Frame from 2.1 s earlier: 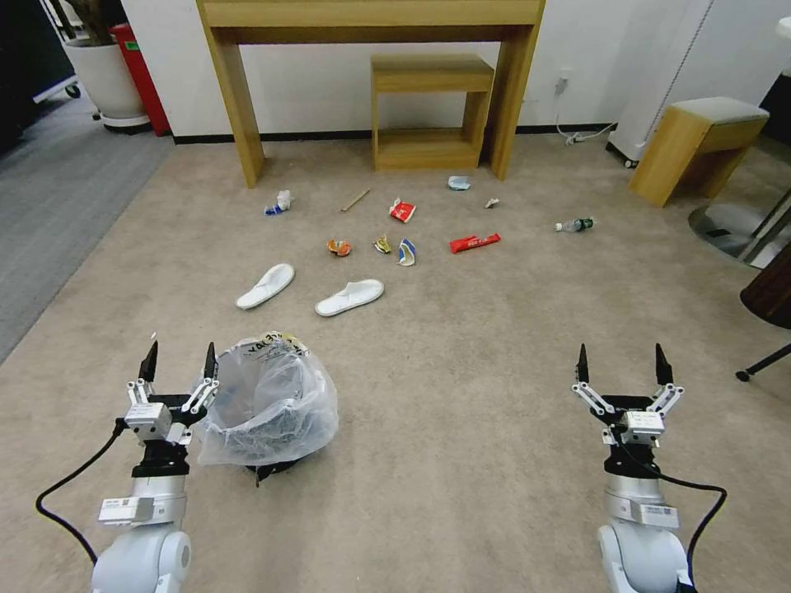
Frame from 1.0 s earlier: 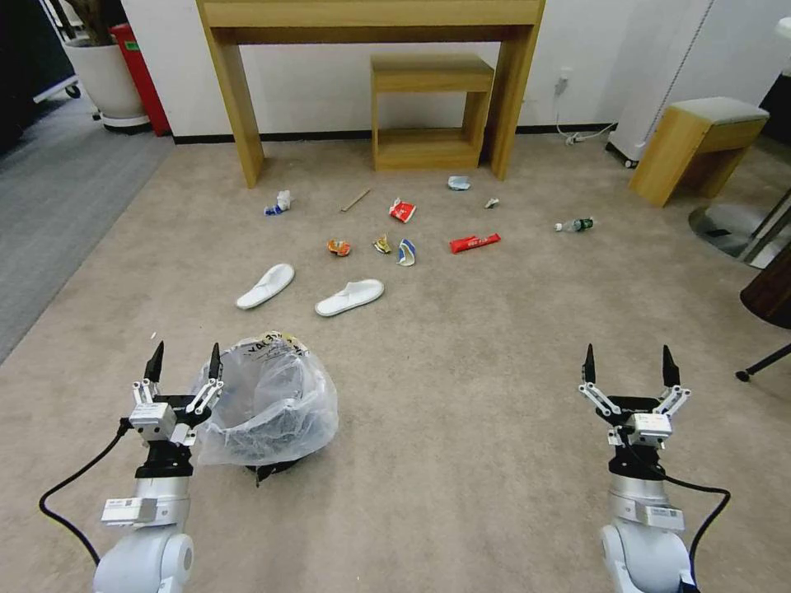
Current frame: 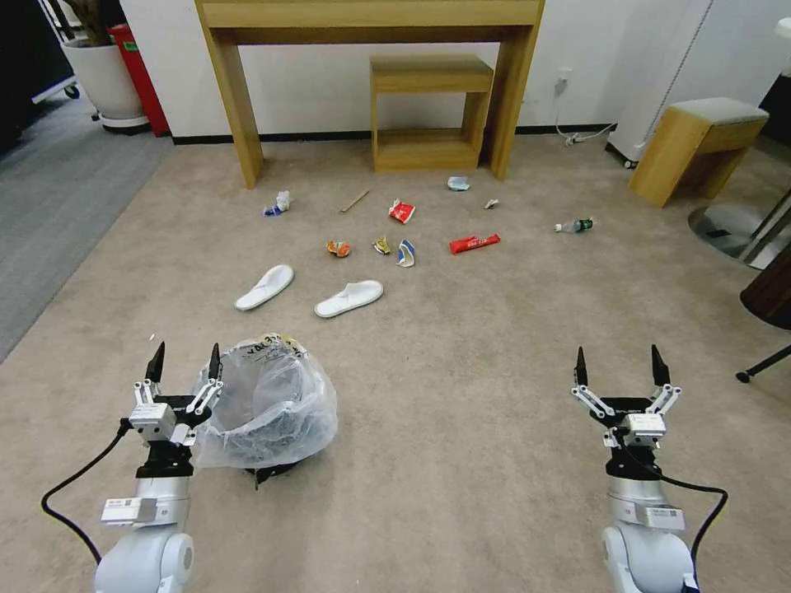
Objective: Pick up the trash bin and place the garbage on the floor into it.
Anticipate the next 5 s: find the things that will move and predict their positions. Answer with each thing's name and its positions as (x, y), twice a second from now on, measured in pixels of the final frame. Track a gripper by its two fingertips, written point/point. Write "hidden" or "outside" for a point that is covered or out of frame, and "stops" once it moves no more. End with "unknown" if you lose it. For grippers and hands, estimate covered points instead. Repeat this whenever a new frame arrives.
trash bin with plastic liner: (267, 405) (261, 423) (260, 439) (259, 442) (288, 441) (332, 442) (377, 442) (378, 442) (378, 442) (375, 442) (366, 442)
white slipper: (265, 288) (261, 295) (260, 303) (259, 304) (276, 304) (304, 304) (332, 304) (334, 304) (335, 304) (333, 304) (328, 304)

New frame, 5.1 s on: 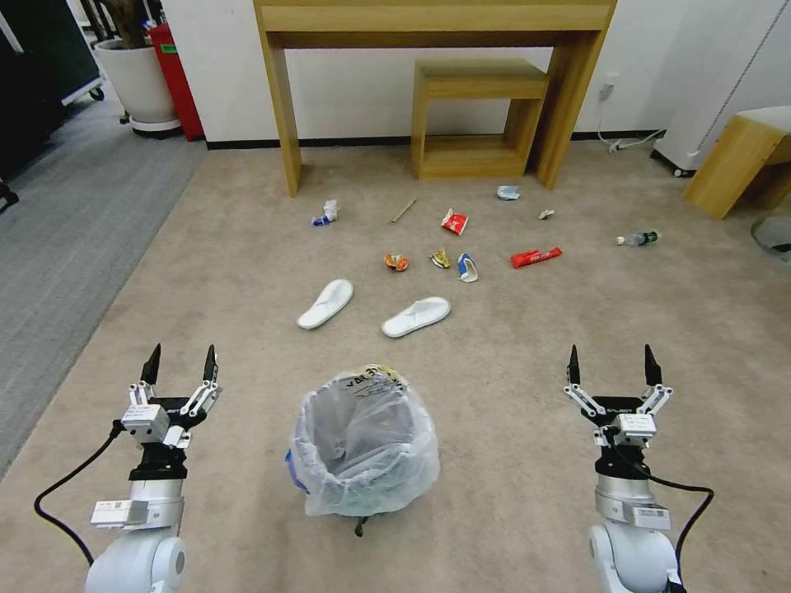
trash bin with plastic liner: (363, 442) (324, 442) stops
white slipper: (326, 304) (302, 304) stops
robot's left gripper: (163, 351)/(214, 350) (161, 351)/(214, 351) (161, 352)/(213, 351) (165, 344)/(216, 342) (146, 367)/(200, 360) (199, 405)/(250, 400) (190, 399)/(253, 399) (205, 413)/(264, 414) (236, 406)/(286, 405) (245, 419)/(292, 418) (236, 432)/(278, 432)
robot's right gripper: (647, 349)/(574, 350) (648, 349)/(574, 350) (654, 347)/(579, 347) (658, 346)/(583, 346) (650, 350)/(577, 351) (653, 356)/(580, 357) (647, 359)/(575, 359) (648, 360)/(575, 359) (652, 368)/(578, 365) (661, 376)/(586, 373) (652, 377)/(579, 374)

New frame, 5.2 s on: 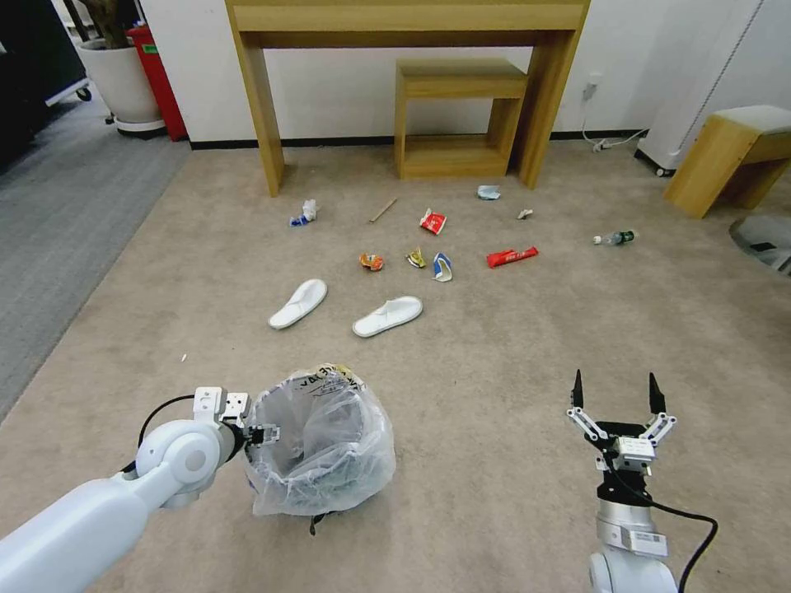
trash bin with plastic liner: (319, 442) (318, 445) (314, 426) (311, 407) (305, 388) (295, 424) (287, 432) (285, 414) (289, 406) stops
robot's left gripper: (239, 433)/(278, 433) (251, 440)/(268, 441) (260, 425)/(260, 425) (254, 405)/(254, 405) (244, 370)/(245, 370) (237, 412)/(237, 412) (229, 421)/(230, 421) (225, 403)/(225, 403) stops
robot's right gripper: (651, 378)/(578, 374) (647, 377)/(576, 374) (651, 375)/(579, 371) (650, 373)/(578, 369) (653, 372)/(580, 368) (650, 364)/(578, 361) (625, 337)/(555, 338) (588, 290)/(525, 293) (603, 312)/(537, 314) (599, 321)/(534, 324) (608, 325)/(541, 327)

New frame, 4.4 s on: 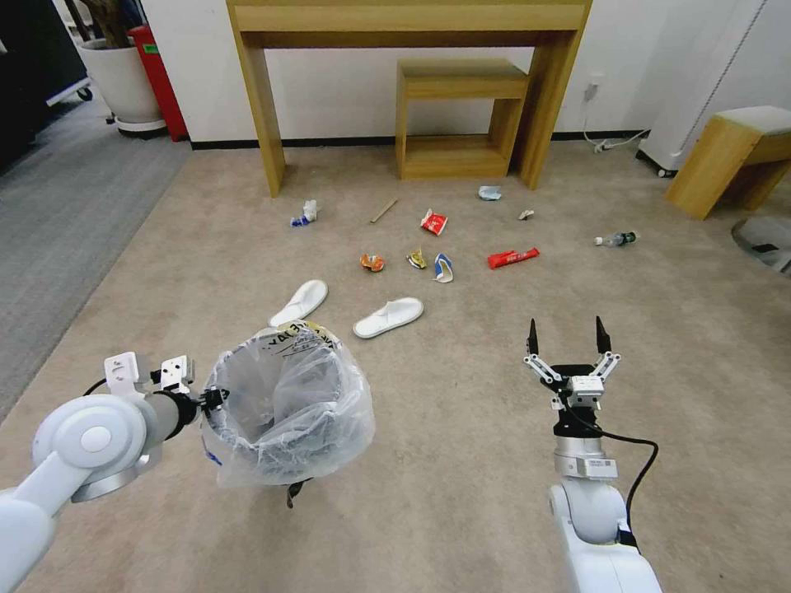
trash bin with plastic liner: (289, 405) (290, 406) (289, 407) (283, 406) (283, 406) (283, 406) (283, 404) (282, 403) (283, 403) (279, 401) (273, 398)
white slipper: (299, 305) hidden hidden hidden hidden (310, 357) (338, 357) (349, 358) (351, 358) (387, 358) (415, 358)
robot's right gripper: (597, 320)/(532, 323) (606, 324)/(539, 326) (612, 325)/(544, 326) (616, 328)/(547, 329) stops

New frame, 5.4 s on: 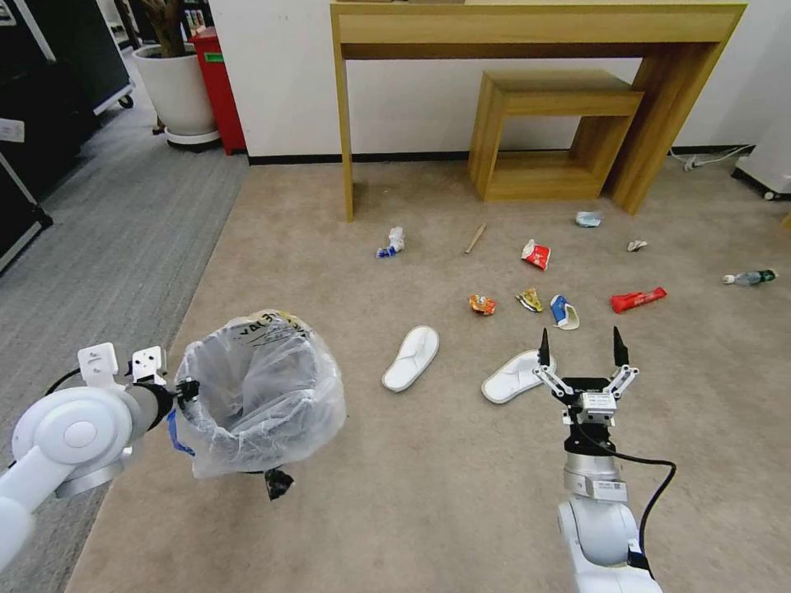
white slipper: (410, 358) (410, 358) (410, 358) (410, 358) (410, 366) (409, 379) (410, 401) (410, 423) (411, 439) (412, 451) (412, 451)
robot's left gripper: (197, 389)/(197, 389) (195, 396)/(195, 396) (191, 376)/(192, 376) (190, 370)/(190, 370) (194, 374)/(195, 374) (198, 376)/(198, 376) (199, 375)/(199, 375) (199, 375)/(199, 375) (199, 375)/(199, 375) (199, 373)/(200, 373) (206, 374)/(206, 374)
robot's right gripper: (615, 331)/(545, 333) (617, 332)/(546, 333) (616, 336)/(547, 335) (612, 337)/(546, 336) (616, 336)/(550, 335) (614, 337)/(548, 335) (612, 336)/(546, 335) (609, 335)/(543, 335) (607, 335)/(541, 335) (619, 332)/(552, 329) (608, 350)/(552, 337)

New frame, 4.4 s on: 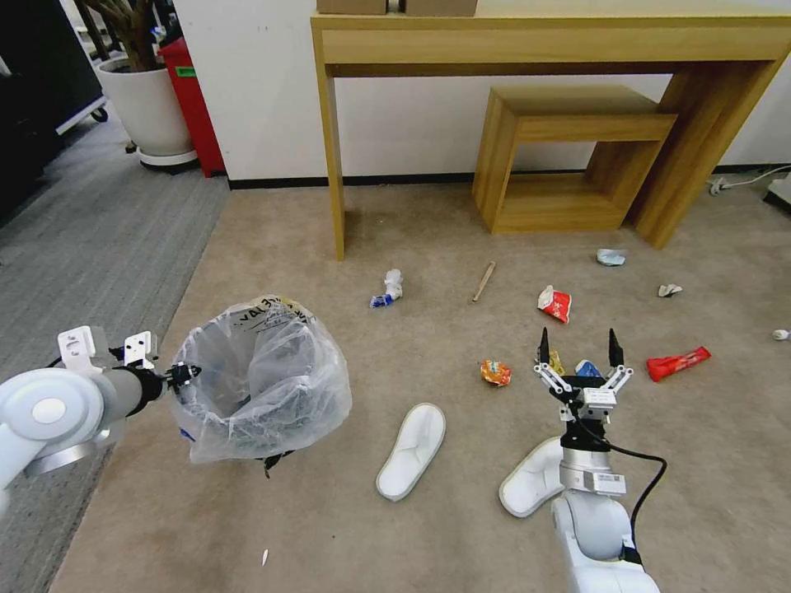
robot's right gripper: (613, 333)/(546, 331) (612, 338)/(552, 330) (572, 403)/(525, 380) (551, 411)/(510, 383) (544, 404)/(505, 375) (495, 405)/(459, 378) (453, 419)/(417, 396) (464, 435)/(427, 414) (445, 428)/(409, 409) (449, 443)/(414, 424) (457, 438)/(422, 420)

